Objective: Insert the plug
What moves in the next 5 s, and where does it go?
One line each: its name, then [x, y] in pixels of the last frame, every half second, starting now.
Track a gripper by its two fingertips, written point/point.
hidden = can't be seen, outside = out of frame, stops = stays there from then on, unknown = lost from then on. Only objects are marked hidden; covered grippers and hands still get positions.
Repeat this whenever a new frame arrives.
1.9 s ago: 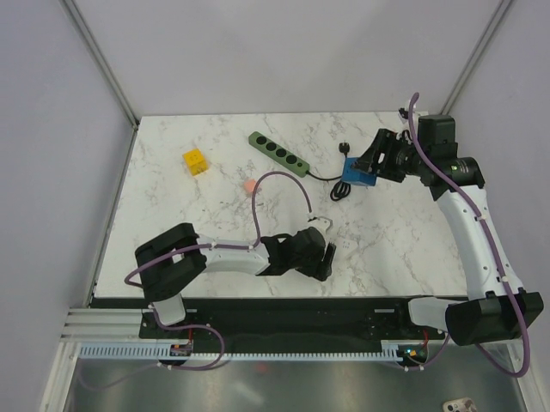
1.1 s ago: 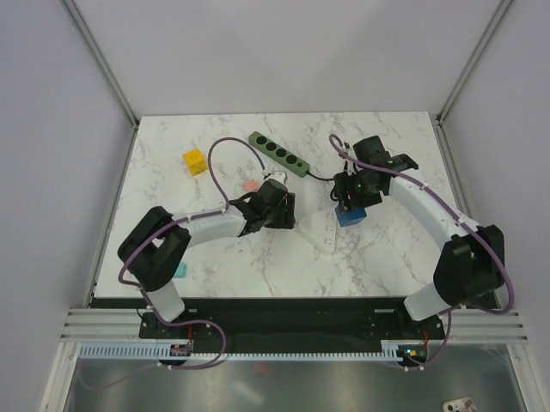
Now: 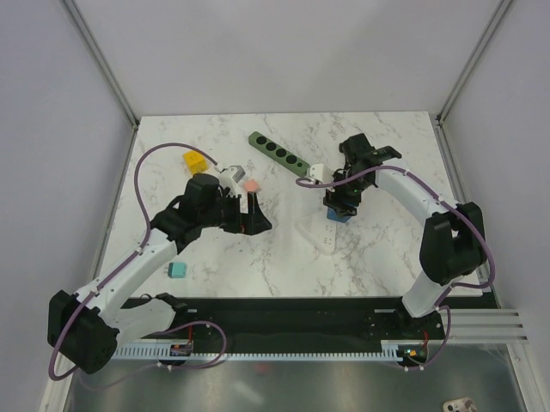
robot's right gripper: [338, 216]/[339, 198] [334, 218]/[333, 201] [333, 216]/[333, 199] [331, 214]/[332, 198] [331, 214]/[334, 198] [331, 206]/[335, 190] [330, 209]/[334, 194] stops

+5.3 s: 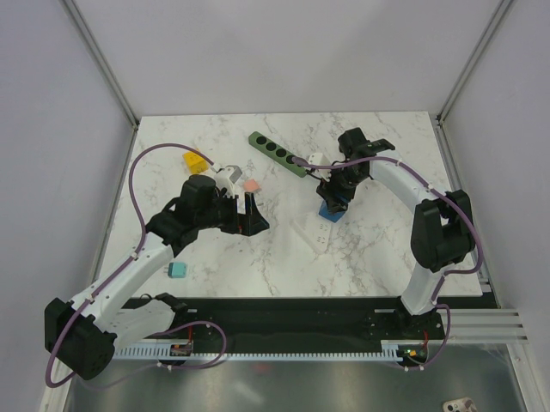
blue cube adapter: [332, 209] [332, 211] [332, 211] [332, 209] [332, 208] [331, 207] [331, 208] [330, 208] [325, 209] [317, 208] [308, 205]
white triangular power strip: [315, 231] [315, 231] [315, 231] [316, 230] [316, 230] [316, 229] [316, 229] [315, 229] [310, 229] [305, 228] [300, 226]
robot's left gripper: [245, 220]/[267, 224] [245, 220]/[267, 224] [245, 220]/[267, 224] [245, 220]/[267, 224] [245, 220]/[267, 224] [245, 220]/[267, 224] [245, 220]/[267, 224] [245, 220]/[267, 224] [243, 218]/[266, 222] [241, 217]/[264, 221] [218, 211]/[244, 206]
robot's right gripper: [330, 212]/[334, 197] [330, 214]/[334, 199] [330, 214]/[334, 200] [330, 212]/[335, 197] [330, 209]/[334, 195] [329, 210]/[333, 196] [329, 211]/[333, 197] [328, 212]/[332, 197] [323, 215]/[326, 199] [316, 215]/[318, 199] [305, 215]/[307, 199]

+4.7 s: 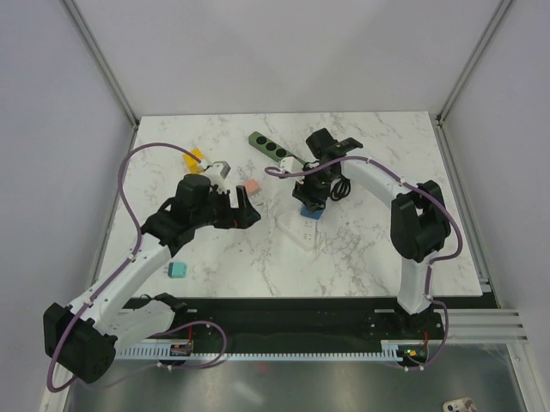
blue cube adapter: [313, 207] [303, 203] [303, 206] [292, 215] [287, 218] [285, 217] [283, 214] [290, 222] [292, 226] [285, 225] [283, 229]
white triangular power strip: [302, 227] [298, 225] [297, 226] [281, 233] [274, 236] [272, 236] [270, 235] [270, 238] [269, 239] [264, 238] [260, 238]
robot's left gripper: [234, 214]/[258, 215] [216, 214]/[238, 205] [227, 218]/[246, 210] [228, 218]/[246, 211] [236, 227]/[251, 221] [246, 231]/[256, 226] [249, 228]/[257, 224] [253, 230]/[259, 227] [253, 229]/[258, 226] [250, 225]/[254, 223] [250, 223]/[253, 221]
robot's right gripper: [310, 215]/[312, 199] [296, 214]/[297, 198] [294, 212]/[299, 196] [283, 218]/[293, 204] [277, 221]/[289, 208] [277, 223]/[290, 211] [271, 219]/[284, 207] [279, 227]/[294, 217] [277, 227]/[293, 219] [272, 225]/[290, 219] [267, 221]/[286, 217]

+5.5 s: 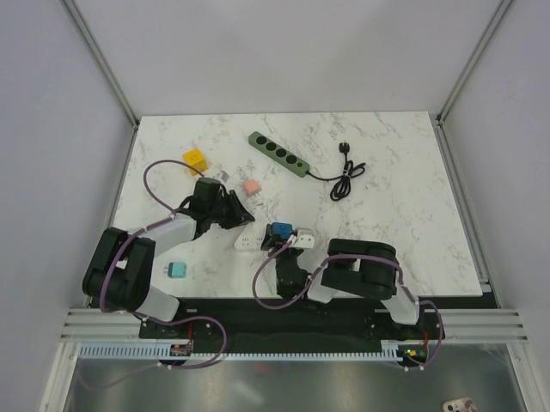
blue cube adapter: [281, 233] [276, 237] [273, 242] [274, 236] [277, 241] [281, 243] [284, 235] [286, 229] stops
white triangular power strip: [256, 239] [254, 239] [253, 240] [254, 241] [259, 248] [265, 254] [269, 253] stops
robot's left gripper: [250, 221]/[254, 220] [248, 222]/[251, 220] [247, 224]/[248, 223] [244, 223]/[246, 222] [244, 238]/[251, 234] [246, 247]/[254, 243] [259, 257]/[263, 255] [258, 255]/[263, 252] [244, 245]/[261, 236] [177, 234]/[195, 212] [173, 272]/[185, 247]
robot's right gripper: [269, 229]/[288, 231] [266, 233]/[286, 234] [264, 238]/[284, 238] [264, 233]/[283, 227] [265, 244]/[285, 232] [279, 258]/[298, 239] [290, 231]/[295, 227] [290, 218]/[290, 218] [283, 226]/[302, 213] [285, 209]/[313, 197] [283, 213]/[311, 201]

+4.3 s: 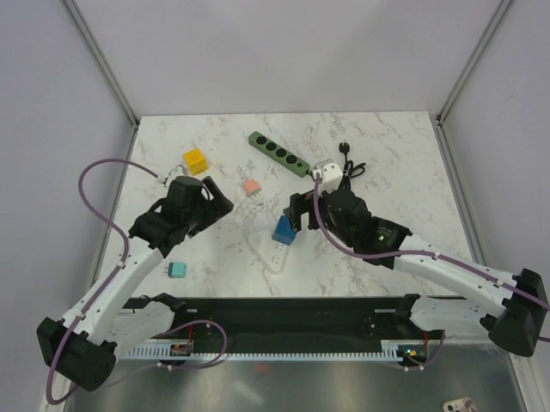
small teal plug: [177, 270] [177, 270] [178, 270] [179, 269] [194, 242] [203, 230] [201, 226] [202, 224] [204, 223] [205, 222] [250, 226]
robot's left gripper: [207, 221]/[231, 204] [171, 268]/[184, 243] [174, 281]/[183, 257] [176, 270]/[178, 264] [194, 242]/[196, 230] [204, 234]/[206, 221] [201, 229]/[203, 215] [203, 228]/[204, 215] [205, 229]/[206, 216] [205, 234]/[209, 206] [207, 223]/[219, 198]
robot's right gripper: [285, 211]/[313, 198] [285, 211]/[312, 200] [283, 214]/[309, 202] [282, 217]/[307, 208] [247, 242]/[264, 235] [208, 241]/[223, 234] [198, 238]/[212, 232] [201, 235]/[217, 229] [199, 229]/[215, 223] [203, 223]/[209, 221] [249, 225]/[256, 223]

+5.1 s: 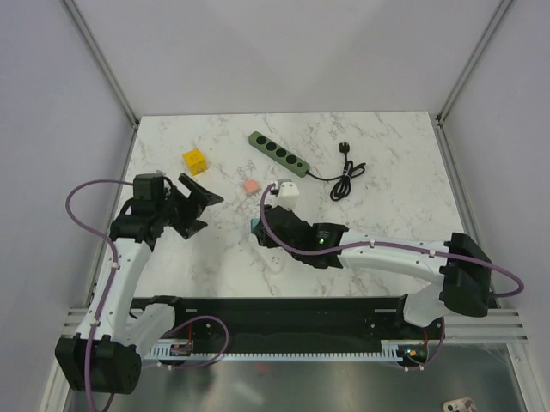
small teal plug: [257, 227] hidden hidden [283, 257] [285, 257] [285, 258] [285, 259] [284, 261] [283, 262] [287, 258] [287, 257]
robot's left gripper: [206, 222]/[220, 199] [229, 221]/[238, 213] [241, 239]/[248, 234] [247, 247]/[251, 245] [248, 249]/[252, 247] [248, 250]/[253, 248] [248, 250]/[253, 248] [249, 251]/[253, 248] [247, 251]/[253, 248] [239, 231]/[258, 222] [207, 165]/[225, 154]
robot's right gripper: [257, 228]/[265, 227] [285, 249]/[292, 249] [282, 253]/[289, 254] [281, 258]/[289, 258] [283, 257]/[290, 256] [284, 258]/[292, 256] [285, 258]/[292, 256] [284, 261]/[291, 259] [282, 263]/[289, 262] [282, 250]/[308, 246] [299, 225]/[330, 222]

